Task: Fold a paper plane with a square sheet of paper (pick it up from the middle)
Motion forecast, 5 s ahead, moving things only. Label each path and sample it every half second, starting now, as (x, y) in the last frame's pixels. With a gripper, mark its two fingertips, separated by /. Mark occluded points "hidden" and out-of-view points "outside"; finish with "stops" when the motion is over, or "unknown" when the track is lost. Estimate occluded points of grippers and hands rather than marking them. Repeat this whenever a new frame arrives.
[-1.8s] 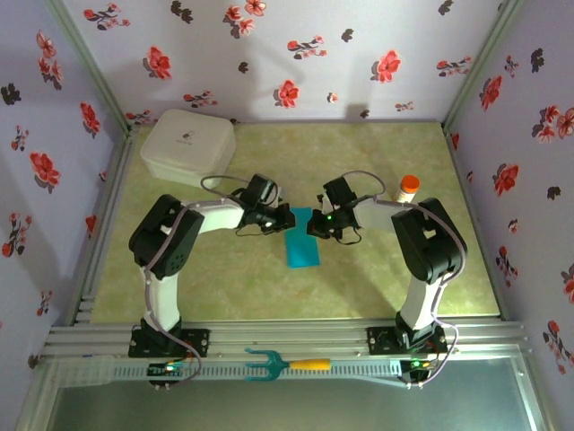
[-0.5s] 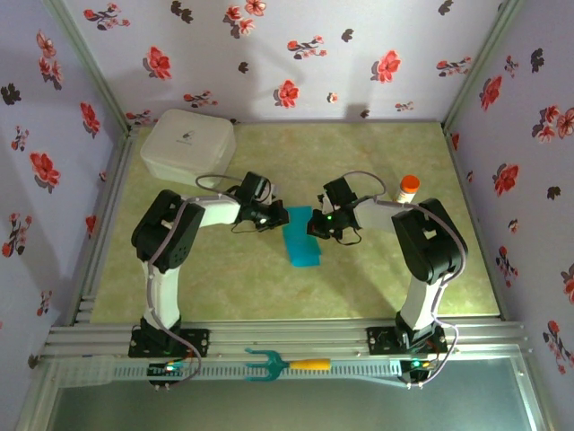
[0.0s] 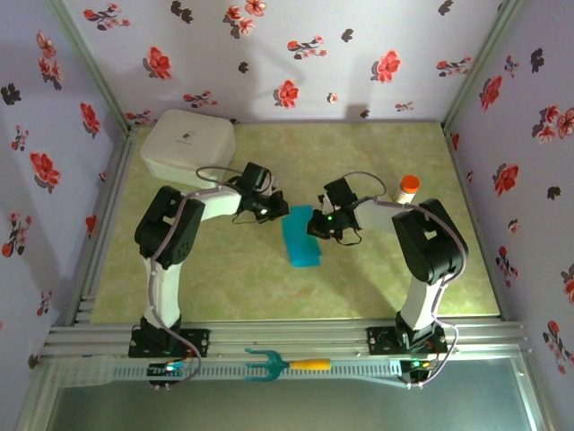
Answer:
robot's left gripper: (288, 213)/(288, 213) (283, 212)/(284, 212) (280, 206)/(281, 206) (288, 207)/(288, 207) (296, 229)/(296, 229) (291, 236)/(292, 236) (295, 234)/(295, 234) (292, 244)/(293, 244) (293, 241)/(294, 241) (295, 251)/(295, 251) (292, 251)/(293, 251)

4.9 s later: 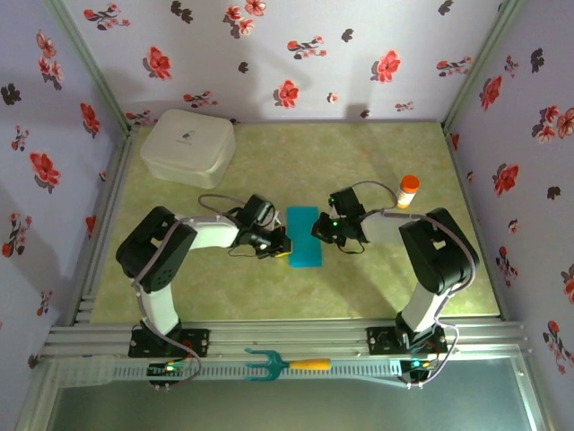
robot's left gripper: (291, 252)/(292, 252) (296, 256)/(297, 256) (294, 260)/(295, 260) (293, 267)/(294, 266) (291, 268)/(293, 268) (288, 232)/(290, 232) (294, 238)/(297, 238) (293, 241)/(295, 241) (292, 231)/(294, 230) (291, 228)/(294, 227) (291, 223)/(292, 222)

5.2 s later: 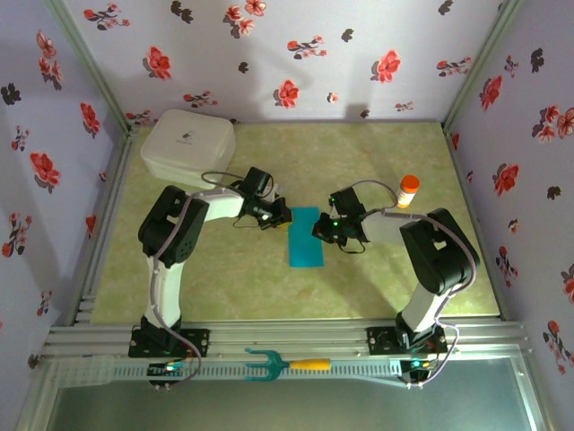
robot's left gripper: (292, 222)/(292, 222) (294, 211)/(294, 210) (290, 213)/(291, 213) (293, 205)/(294, 205) (294, 209)/(294, 208) (294, 209)/(294, 208) (297, 202)/(299, 200) (297, 222)/(299, 221) stops
robot's right gripper: (315, 234)/(316, 234) (315, 234)/(316, 234) (315, 234)/(316, 234) (316, 234)/(316, 234) (316, 234)/(317, 235) (322, 240)/(331, 246) (325, 250)/(333, 257) (323, 249)/(331, 256) (319, 252)/(328, 259) (317, 251)/(325, 258) (314, 241)/(322, 248)

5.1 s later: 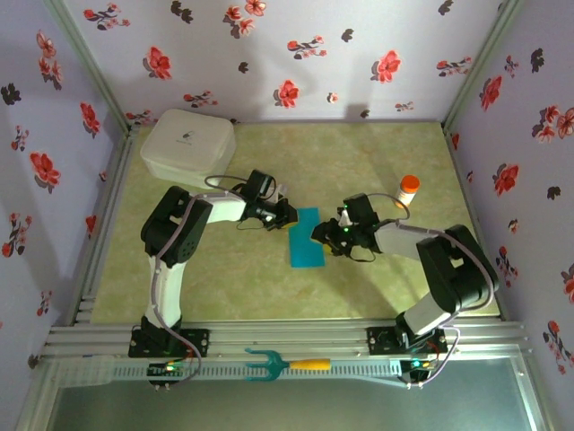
robot's left gripper: (297, 223)/(298, 222) (296, 223)/(299, 221) (295, 209)/(303, 206) (306, 231)/(315, 232) (319, 243)/(332, 259) (312, 242)/(325, 258) (311, 244)/(317, 250) (313, 247)/(314, 248) (315, 240)/(315, 240) (326, 239)/(326, 239) (324, 240)/(324, 240)
robot's right gripper: (312, 239)/(320, 245) (314, 237)/(316, 239) (317, 235)/(317, 235) (317, 229)/(319, 232) (316, 229)/(317, 230) (316, 229)/(318, 230) (316, 229)/(318, 230) (316, 228)/(318, 231) (337, 220)/(346, 228) (343, 239)/(344, 241) (330, 244)/(331, 245)

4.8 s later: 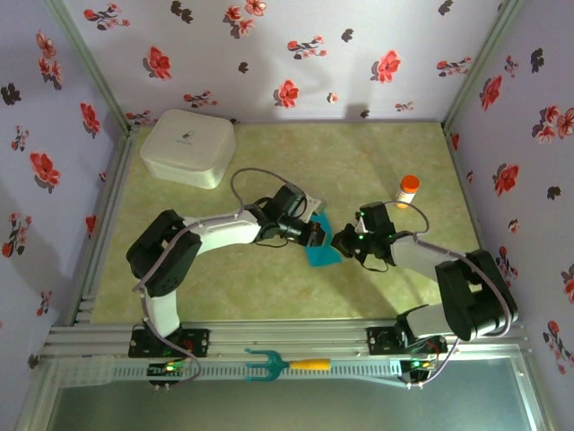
robot's left gripper: (324, 240)/(325, 240) (323, 240)/(323, 240) (309, 241)/(310, 241) stops

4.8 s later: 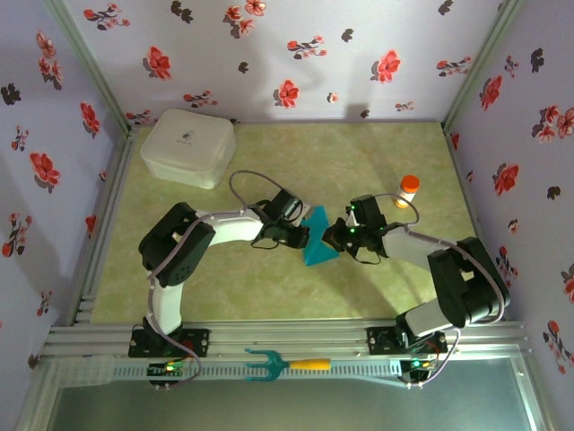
robot's right gripper: (323, 240)/(323, 240) (327, 251)/(328, 252) (327, 251)/(328, 252) (327, 251)/(328, 252) (325, 243)/(325, 243) (313, 236)/(313, 237) (316, 245)/(316, 246) (319, 234)/(320, 234) (325, 236)/(326, 236) (328, 231)/(329, 231) (330, 227)/(330, 227)

